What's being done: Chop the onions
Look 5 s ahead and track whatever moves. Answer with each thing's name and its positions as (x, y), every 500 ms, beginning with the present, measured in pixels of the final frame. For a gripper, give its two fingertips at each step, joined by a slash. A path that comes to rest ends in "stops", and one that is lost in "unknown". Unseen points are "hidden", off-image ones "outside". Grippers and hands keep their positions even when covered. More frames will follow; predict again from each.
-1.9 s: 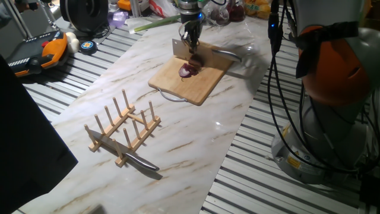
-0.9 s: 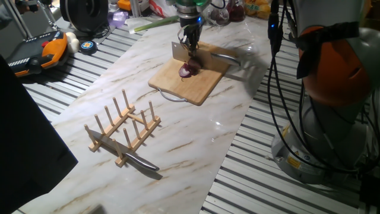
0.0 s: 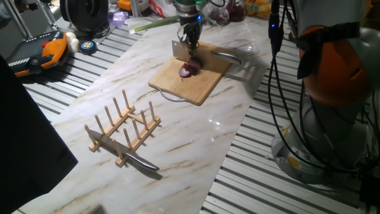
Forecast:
steel cleaver: (202, 55) (201, 55) (199, 56) (202, 47) stops
gripper: (194, 54)/(194, 53) (193, 54)/(193, 54) (191, 54)/(191, 53) (194, 47)/(194, 46) stops

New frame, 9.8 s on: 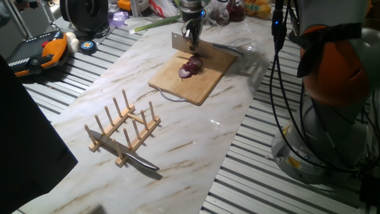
gripper: (195, 48)/(195, 48) (194, 50)/(194, 50) (194, 53)/(194, 52) (194, 52)/(194, 51) (194, 54)/(195, 53) stops

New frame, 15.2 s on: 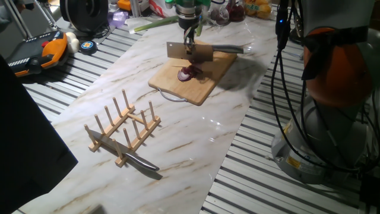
steel cleaver: (200, 51) (201, 51) (201, 51) (200, 51) (200, 52) (200, 53) (200, 53) (200, 54) (201, 56) (202, 58) (204, 59)
gripper: (191, 52)/(191, 52) (191, 52)/(191, 51) (191, 52)/(191, 51) (191, 52)/(191, 51) (191, 54)/(191, 53) (191, 54)/(191, 54) (191, 55)/(191, 55) (191, 55)/(191, 55) (191, 58)/(191, 57) (193, 60)/(193, 59) (195, 60)/(196, 60)

